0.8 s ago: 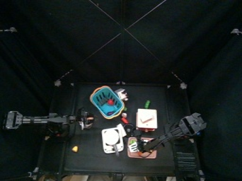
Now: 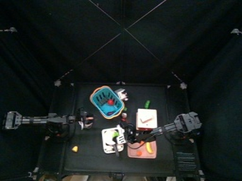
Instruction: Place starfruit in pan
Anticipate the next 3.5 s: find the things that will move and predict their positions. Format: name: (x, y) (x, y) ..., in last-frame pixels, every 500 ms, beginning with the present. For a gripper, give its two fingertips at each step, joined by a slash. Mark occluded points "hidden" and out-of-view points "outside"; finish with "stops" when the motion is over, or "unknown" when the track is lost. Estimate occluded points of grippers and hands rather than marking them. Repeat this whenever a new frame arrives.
green starfruit: (116, 135) (113, 133) (113, 133) (111, 133) (110, 133) stops
white slotted spatula: (123, 139) (119, 136) (119, 136) (118, 136) (118, 136) (118, 136) (117, 138) (117, 140)
robot's right gripper: (114, 140)/(119, 137) (110, 137)/(116, 135) (110, 137)/(115, 135) (109, 137)/(115, 135) (108, 137)/(115, 135) (108, 137)/(115, 135) (108, 139)/(115, 138) (107, 141)/(113, 139)

